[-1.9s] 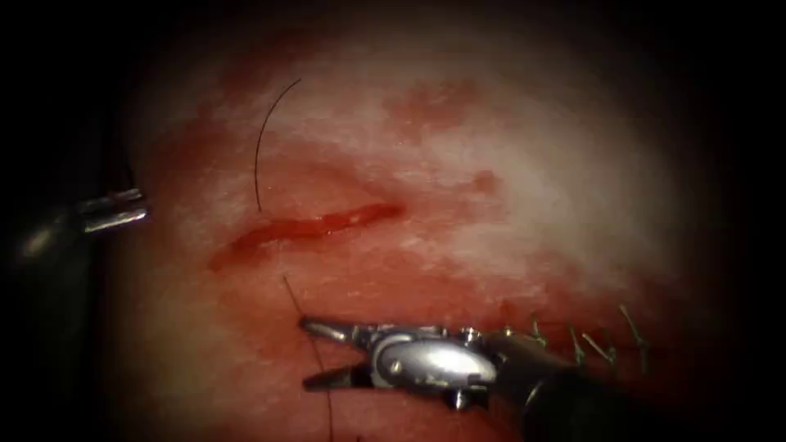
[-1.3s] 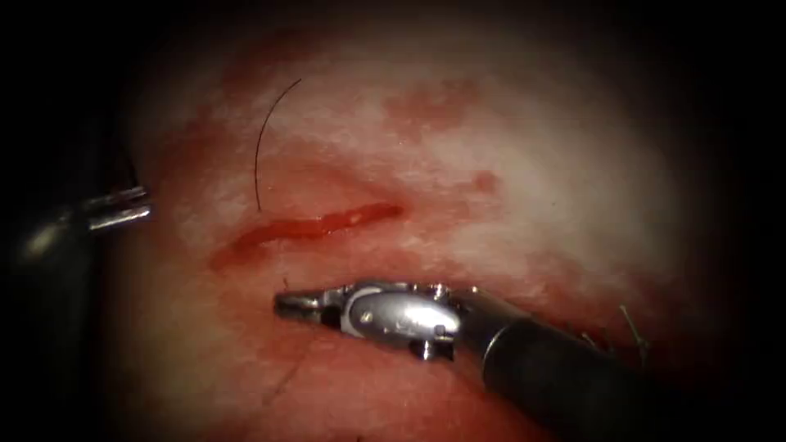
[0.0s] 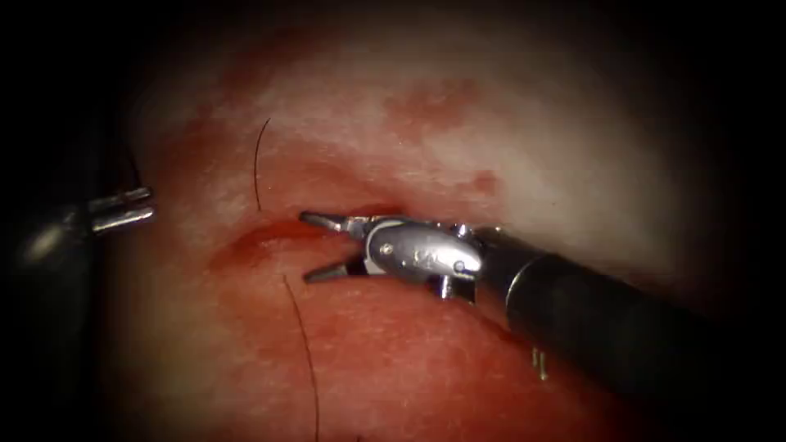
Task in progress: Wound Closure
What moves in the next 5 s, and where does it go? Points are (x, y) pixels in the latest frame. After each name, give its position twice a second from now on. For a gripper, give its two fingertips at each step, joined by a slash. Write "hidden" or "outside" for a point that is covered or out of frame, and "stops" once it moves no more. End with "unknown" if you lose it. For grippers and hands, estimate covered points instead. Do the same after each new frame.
curved suture needle: (136, 178) (136, 178) (136, 178) (136, 178) (136, 178) (136, 178) (136, 178) (141, 178) (160, 157) (179, 135) (197, 119)
left gripper: (150, 192)/(154, 212) (150, 193)/(154, 214) (149, 192)/(154, 213) (149, 191)/(154, 212) (150, 191)/(155, 212) (151, 190)/(156, 212) (151, 192)/(155, 212) (156, 193)/(161, 212) (182, 168)/(187, 185) (208, 143)/(213, 157) (222, 121)/(230, 140)
right gripper: (301, 216)/(305, 277) (279, 158)/(259, 203) (254, 158)/(244, 182) (232, 156)/(231, 165) (228, 152)/(227, 162) (224, 149)/(224, 158) (239, 146)/(239, 156) (246, 123)/(228, 174) (277, 153)/(264, 208) (309, 183)/(300, 242) (334, 208)/(329, 269)

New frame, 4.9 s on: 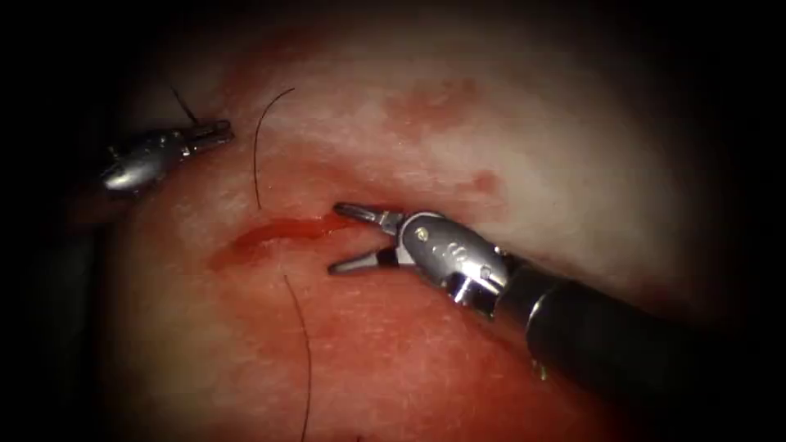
curved suture needle: (194, 118) (209, 122) (217, 124) stops
left gripper: (228, 123)/(233, 135) (198, 116)/(216, 159) (189, 153)/(211, 212) (265, 268)/(273, 323) (321, 342)/(325, 396) (335, 359)/(338, 401) (341, 365)/(342, 392) (346, 371)/(346, 383) (348, 351)/(347, 364) (349, 332)/(348, 345) (350, 312)/(349, 325)
right gripper: (334, 207)/(329, 269) (333, 209)/(328, 270) (336, 212)/(331, 272) (342, 213)/(337, 274) (346, 211)/(341, 272) (348, 217)/(347, 279) (351, 226)/(353, 290) (354, 235)/(360, 300) (342, 245)/(346, 293) (330, 255)/(333, 286) (318, 265)/(319, 279)

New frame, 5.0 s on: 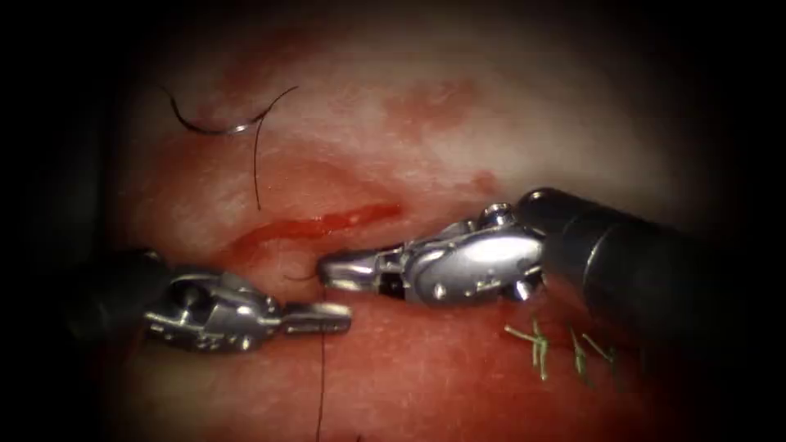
black suture thread: (300, 270) (305, 266) (310, 263) (313, 260) (311, 259) (310, 258) (300, 247) (275, 219) (260, 203) (262, 205) (265, 210)
left gripper: (350, 312)/(349, 325) (342, 317)/(339, 350) (334, 321)/(329, 375) (327, 334)/(321, 393) (322, 359)/(318, 401) (316, 384)/(314, 408) (291, 372)/(291, 386) (237, 304)/(237, 318) (201, 266)/(202, 280) (218, 257)/(219, 270) (243, 247)/(243, 259)
right gripper: (318, 265)/(319, 279) (330, 234)/(331, 246) (343, 202)/(343, 214) (350, 183)/(350, 194) (348, 184)/(348, 195) (347, 185)/(347, 196) (351, 182)/(352, 206) (362, 174)/(366, 228) (391, 146)/(399, 220) (356, 158)/(359, 198) (307, 175)/(308, 190)

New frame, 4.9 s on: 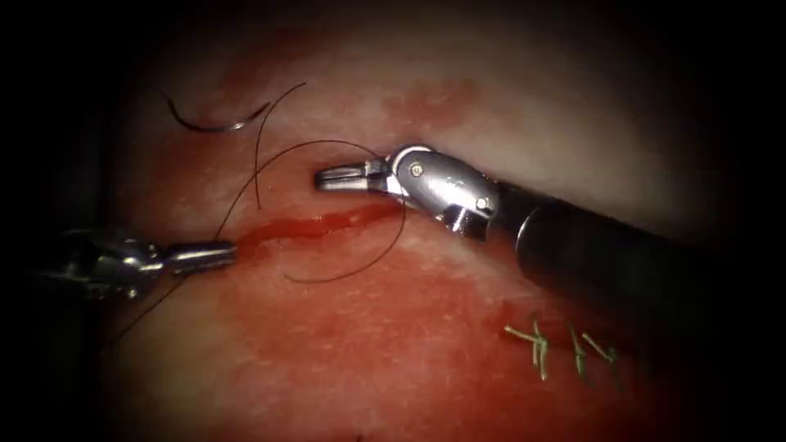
black suture thread: (264, 206) (268, 226) (273, 241) (278, 249) (263, 230) (242, 190) (236, 178) (236, 181) (239, 194) (239, 212) (239, 230)
left gripper: (235, 247)/(235, 259) (275, 248)/(275, 260) (293, 275)/(293, 288) (299, 313)/(299, 327) (293, 263)/(292, 277) (274, 154)/(274, 167) (277, 115)/(276, 130) (285, 118)/(284, 131) (285, 145)/(285, 157) (281, 182)/(282, 193) (280, 214)/(280, 226)
right gripper: (316, 176)/(316, 185) (274, 174)/(278, 206) (256, 161)/(262, 217) (255, 159)/(260, 224) (252, 176)/(259, 239) (249, 196)/(257, 261) (240, 211)/(252, 277) (232, 212)/(246, 280) (239, 188)/(247, 254) (258, 154)/(257, 213) (273, 133)/(265, 183)

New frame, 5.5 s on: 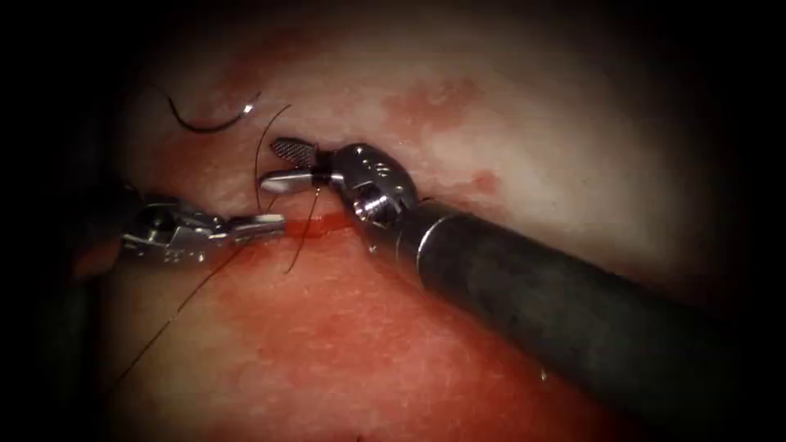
black suture thread: (239, 231) (239, 231) (236, 223) (225, 196) (239, 153) (245, 157) (250, 160) (248, 164) (246, 169) (252, 185) (254, 193)
left gripper: (284, 219)/(285, 231) (287, 220)/(287, 232) (269, 216)/(269, 230) (224, 156)/(225, 167) (235, 48)/(236, 58) outside outside outside outside outside outside
right gripper: (271, 145)/(259, 183) (259, 129)/(242, 161) (236, 133)/(233, 140) (238, 161)/(236, 171) (239, 215)/(237, 223) (251, 246)/(247, 255) (262, 276)/(258, 286) (263, 280)/(259, 290) (266, 287)/(263, 297) (268, 330)/(264, 340) (271, 350)/(267, 360)

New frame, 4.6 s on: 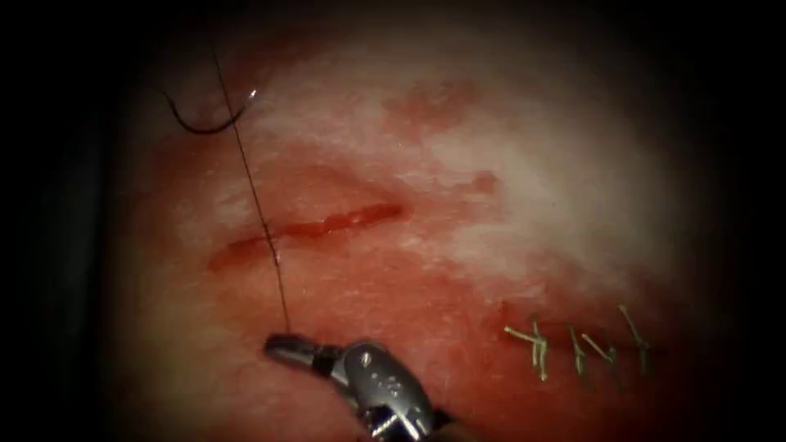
black suture thread: (253, 189) (254, 194) (261, 215) (269, 236) (255, 235) (252, 241) (252, 250) (252, 260) (257, 273) (256, 272) (253, 263)
left gripper: outside outside outside (183, 145)/(185, 158) (199, 206)/(201, 220) (227, 230)/(230, 245) (258, 241)/(260, 256) (275, 261)/(277, 276) (301, 257)/(304, 271) (304, 246)/(306, 259) (286, 230)/(288, 243)
right gripper: (268, 340)/(264, 350) (271, 352)/(268, 362) (307, 300)/(301, 335) (343, 249)/(334, 307) (332, 198)/(326, 238) (274, 187)/(272, 211) (207, 186)/(209, 198) (170, 179)/(175, 188) (165, 188)/(170, 198) (186, 180)/(191, 193) (212, 170)/(227, 196)

